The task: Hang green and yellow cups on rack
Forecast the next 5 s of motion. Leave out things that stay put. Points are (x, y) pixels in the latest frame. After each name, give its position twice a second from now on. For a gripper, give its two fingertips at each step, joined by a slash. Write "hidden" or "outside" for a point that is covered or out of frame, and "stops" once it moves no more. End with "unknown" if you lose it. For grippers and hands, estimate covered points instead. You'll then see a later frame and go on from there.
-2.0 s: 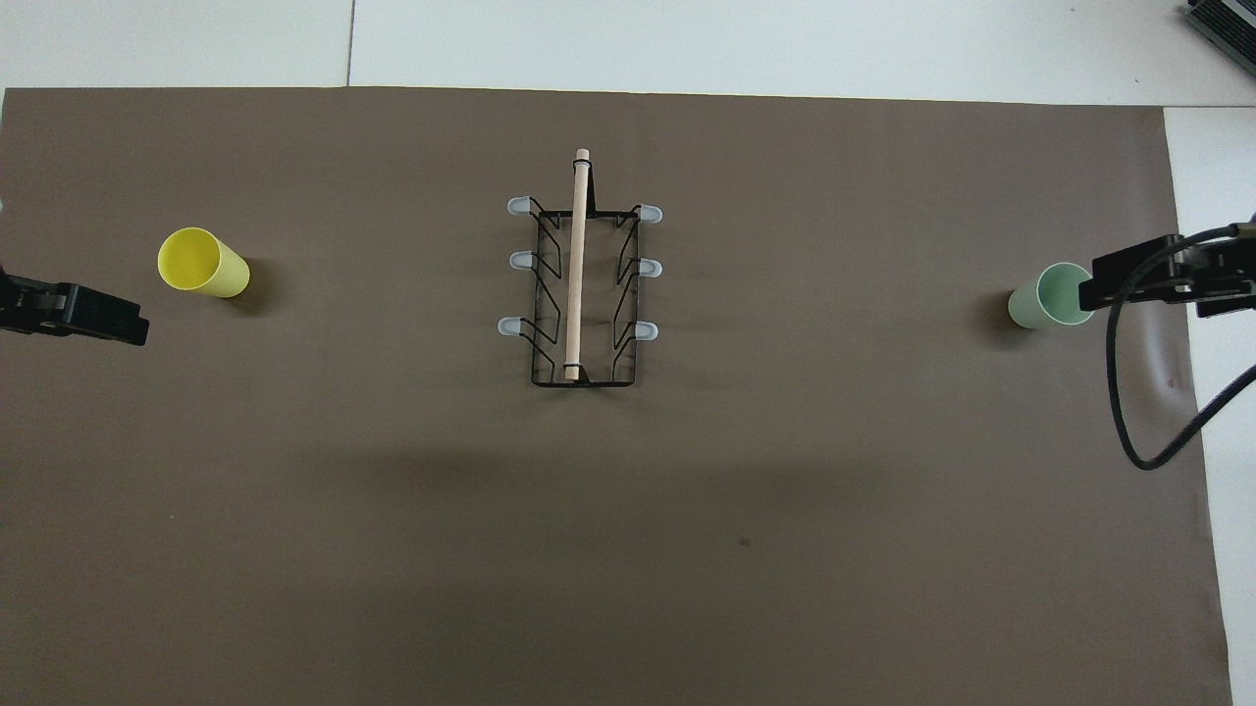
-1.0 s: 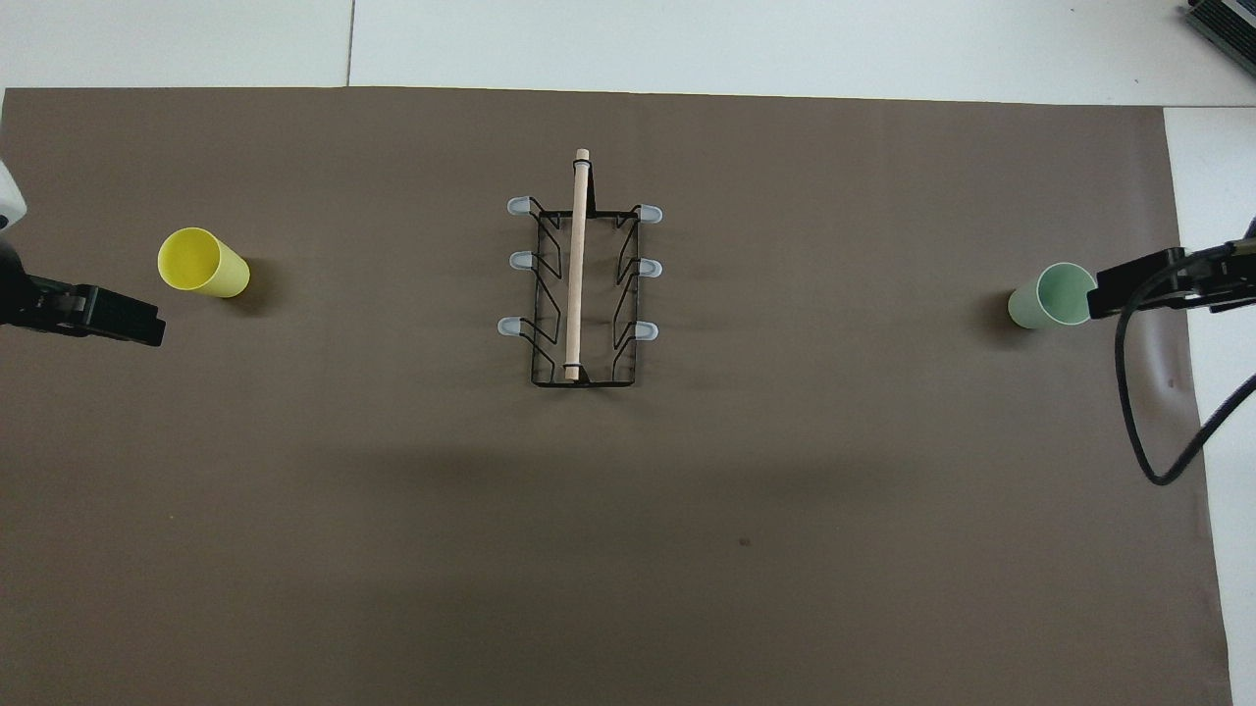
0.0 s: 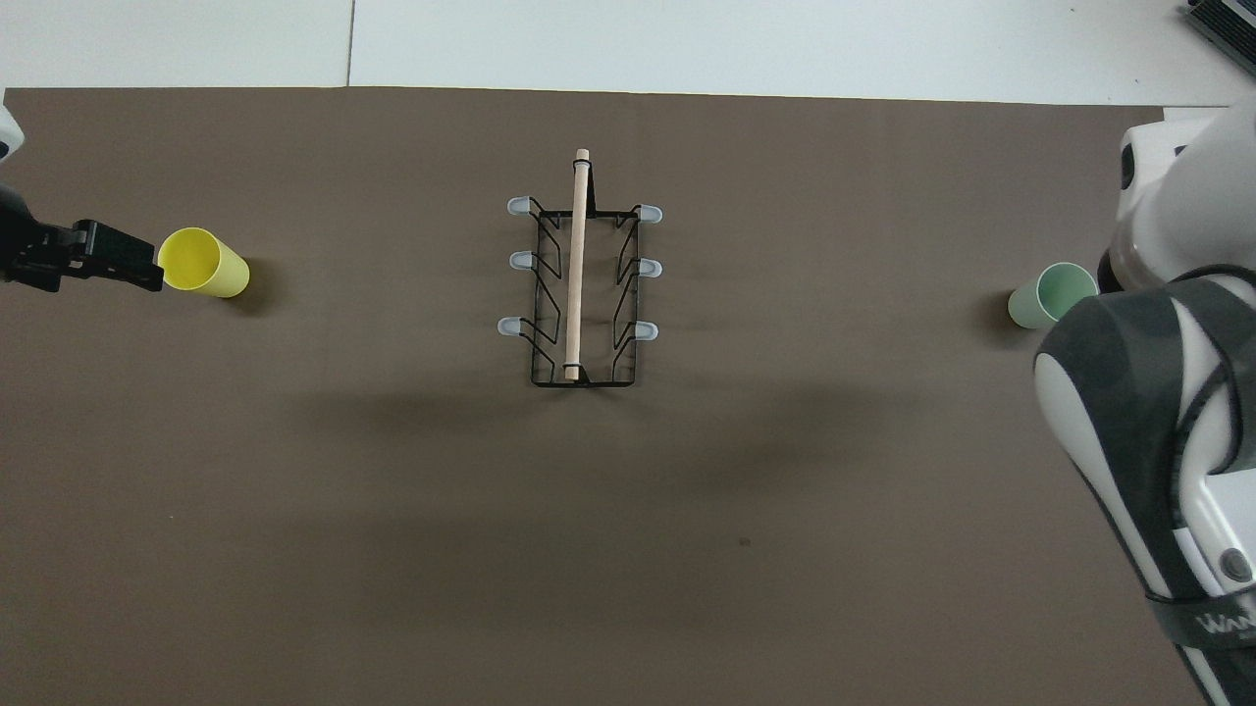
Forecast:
robot's left gripper: (151, 277)/(54, 279) (142, 227)/(62, 266) (162, 208)/(102, 264) (149, 204)/(117, 270) (124, 211)/(123, 279) (167, 234)/(184, 294) (190, 235)/(209, 296) (200, 249)/(220, 310) (205, 251)/(227, 312) (219, 243)/(240, 305) (238, 241)/(254, 285)
robot's right gripper: (1148, 279)/(1074, 347) (1063, 259)/(1031, 342) (1088, 264)/(1069, 347) (1059, 271)/(1067, 349) (1010, 268)/(1031, 338) (1000, 267)/(1020, 334) (1018, 269)/(1040, 333) (1020, 276)/(1045, 337) (1041, 267)/(1071, 326) (1045, 267)/(1074, 322) (1049, 271)/(1071, 313)

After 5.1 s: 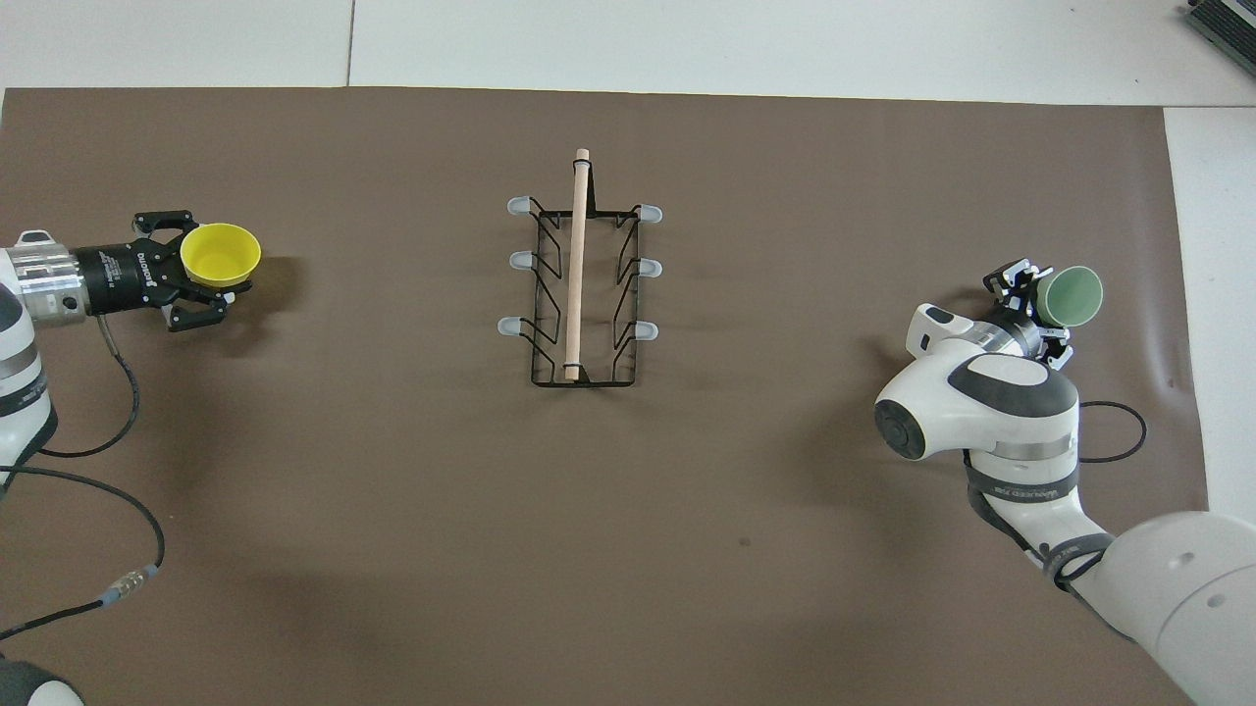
yellow cup: (220, 255) (202, 221) (196, 209) (207, 208) (235, 209) (290, 190) (345, 182) (395, 218) (432, 261) (455, 280) (482, 293)
green cup: (1060, 298) (1037, 297) (993, 304) (955, 308) (923, 303) (901, 278) (908, 250) (892, 240) (830, 255) (746, 283) (697, 298)
robot's left gripper: (233, 237)/(250, 281) (205, 187)/(228, 234) (177, 174)/(193, 227) (215, 173)/(212, 228) (256, 169)/(235, 220) (309, 148)/(280, 193) (360, 124)/(328, 166) (417, 174)/(378, 210) (464, 234)/(424, 261) (477, 247)/(437, 270) (504, 254)/(462, 273)
robot's right gripper: (1048, 269)/(1069, 311) (1053, 253)/(1059, 301) (1009, 261)/(999, 313) (977, 289)/(948, 340) (923, 289)/(888, 338) (903, 262)/(872, 314) (893, 226)/(864, 286) (879, 206)/(850, 269) (809, 214)/(776, 273) (729, 245)/(694, 297) (685, 263)/(649, 312)

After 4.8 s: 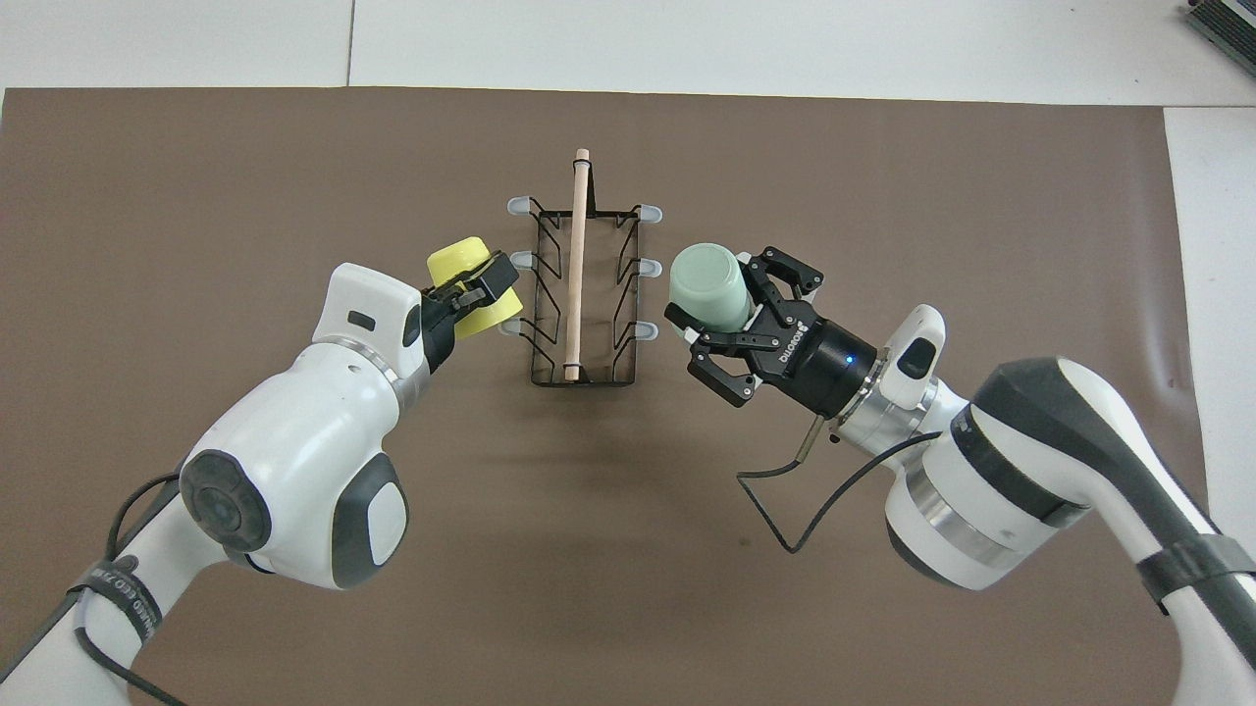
yellow cup: (473, 286) (494, 302) (510, 331) stops
green cup: (710, 292) (677, 308) (648, 327) (644, 338) stops
robot's left gripper: (502, 253)/(460, 273) (523, 272)/(481, 289) (539, 298)/(496, 312) (542, 308)/(500, 322) (563, 335)/(498, 356) (518, 298)/(447, 324) (386, 275)/(310, 290) (250, 271)/(161, 270) (168, 288)/(71, 273) (118, 296)/(10, 278) (153, 319)/(46, 298)
robot's right gripper: (703, 255)/(667, 306) (671, 271)/(635, 319) (643, 290)/(610, 335) (645, 290)/(612, 335) (657, 289)/(614, 344) (660, 289)/(617, 345) (667, 274)/(620, 328) (700, 241)/(646, 300) (787, 200)/(742, 274) (864, 191)/(839, 269) (923, 198)/(900, 280)

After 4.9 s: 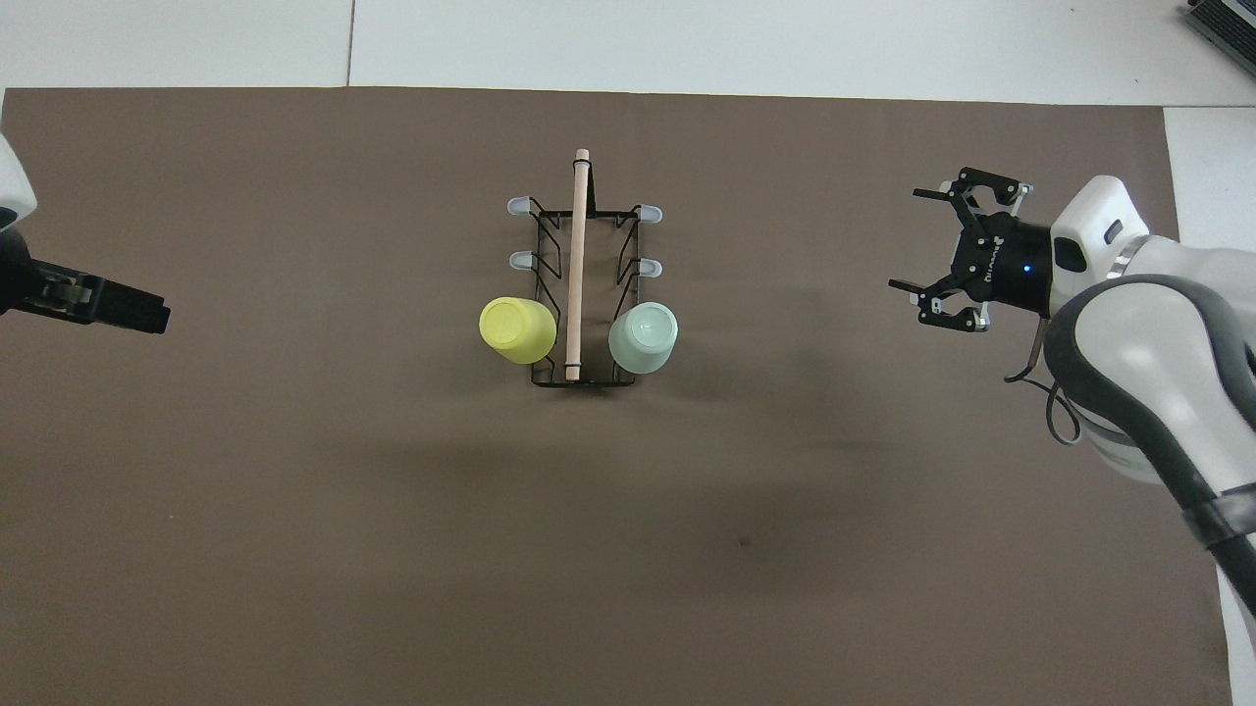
robot's left gripper: (155, 317)/(49, 297) (147, 329)/(40, 309) (137, 330)/(29, 314) stops
robot's right gripper: (917, 198)/(895, 279) (982, 233)/(954, 311) (1018, 288)/(973, 349) (1084, 354)/(1008, 387) (1145, 359)/(1059, 385) (1177, 368)/(1081, 385) (1149, 372)/(1055, 382) (1177, 372)/(1083, 379) (1170, 371)/(1077, 378) (1165, 358)/(1072, 366) (1136, 353)/(1041, 364)

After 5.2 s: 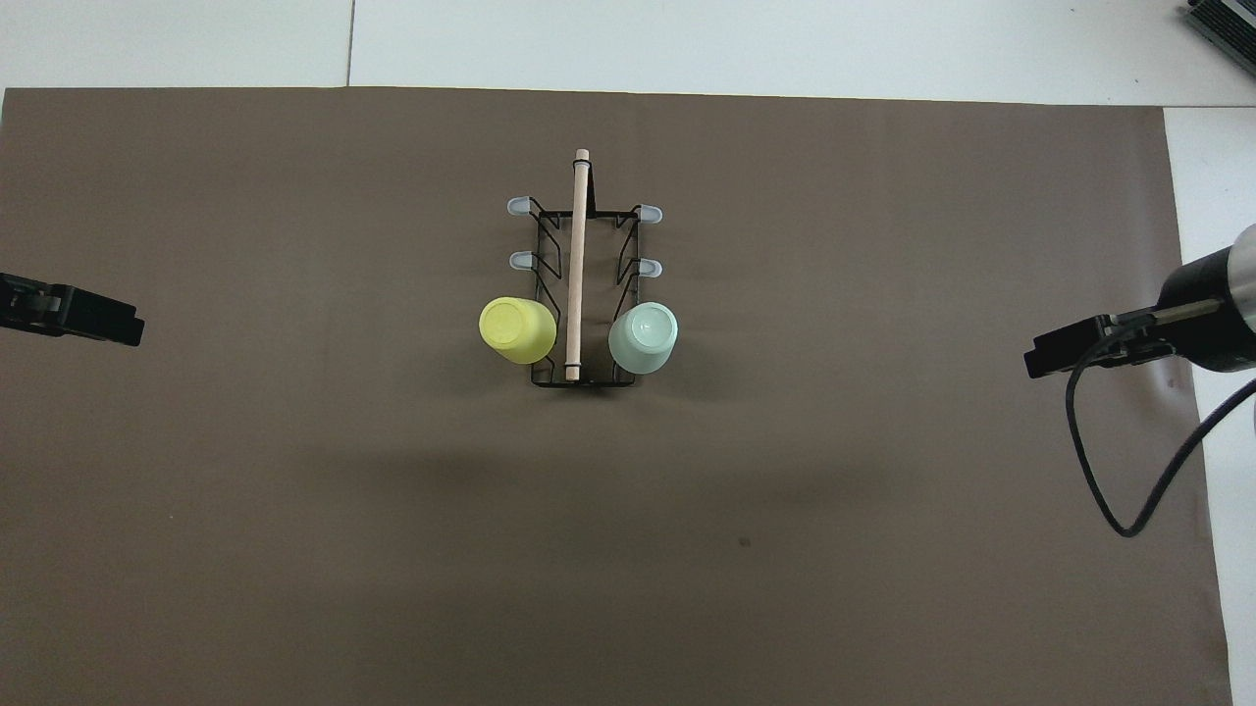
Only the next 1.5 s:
robot's right gripper: (1131, 353)/(1037, 364) (1135, 352)/(1040, 362) (1162, 322)/(1062, 331) (1173, 289)/(1073, 297)

